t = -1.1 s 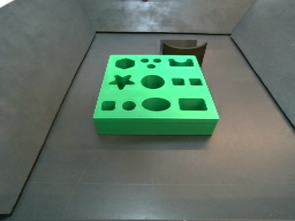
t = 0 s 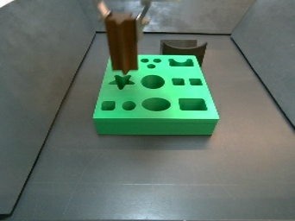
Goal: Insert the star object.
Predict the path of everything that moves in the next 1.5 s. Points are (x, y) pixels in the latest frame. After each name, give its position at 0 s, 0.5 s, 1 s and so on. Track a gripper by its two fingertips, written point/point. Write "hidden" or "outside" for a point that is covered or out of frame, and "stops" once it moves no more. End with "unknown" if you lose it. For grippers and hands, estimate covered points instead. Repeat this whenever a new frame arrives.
brown star-shaped peg: (122, 43) (121, 57) (120, 60) (119, 60)
robot gripper: (109, 39)/(138, 40) (108, 53)/(136, 54) (107, 55)/(135, 56) (106, 54)/(133, 57)

